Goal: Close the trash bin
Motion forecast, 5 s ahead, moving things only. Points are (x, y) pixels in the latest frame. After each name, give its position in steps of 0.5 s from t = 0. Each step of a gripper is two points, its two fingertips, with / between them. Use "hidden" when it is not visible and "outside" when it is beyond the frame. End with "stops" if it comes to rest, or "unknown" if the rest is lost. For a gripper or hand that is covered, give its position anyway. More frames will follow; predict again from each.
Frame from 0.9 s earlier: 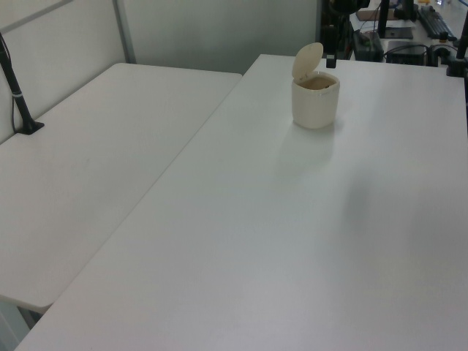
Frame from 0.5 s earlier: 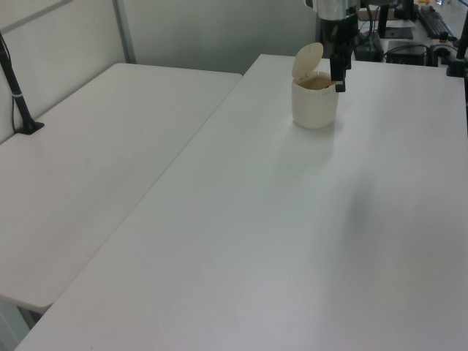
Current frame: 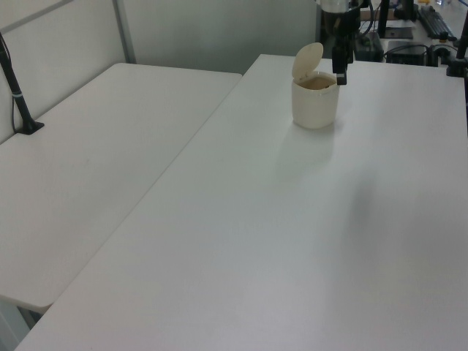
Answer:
cream trash bin lid: (307, 61) (307, 61) (307, 61) (307, 61) (307, 61) (307, 61) (307, 61) (309, 63) (312, 69) (314, 79) (314, 81)
gripper: (348, 64)/(342, 84) (350, 52)/(344, 67) (347, 55)/(343, 64) (342, 55)/(341, 57) (336, 29)/(335, 29) (328, 9)/(328, 9) (315, 22)/(315, 23) (309, 39)/(308, 39) (316, 61)/(315, 62) (324, 80)/(323, 81) (324, 84)/(324, 84)

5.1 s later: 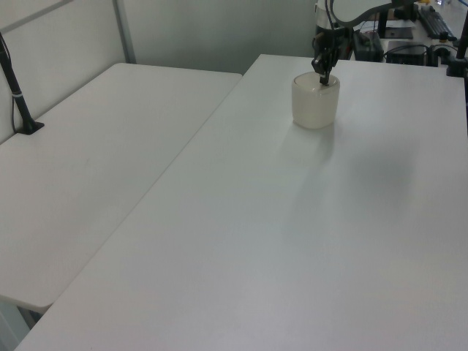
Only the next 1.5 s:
gripper: (324, 82)/(324, 83) (326, 65)/(325, 66) (340, 63)/(339, 65) (345, 58)/(339, 71)

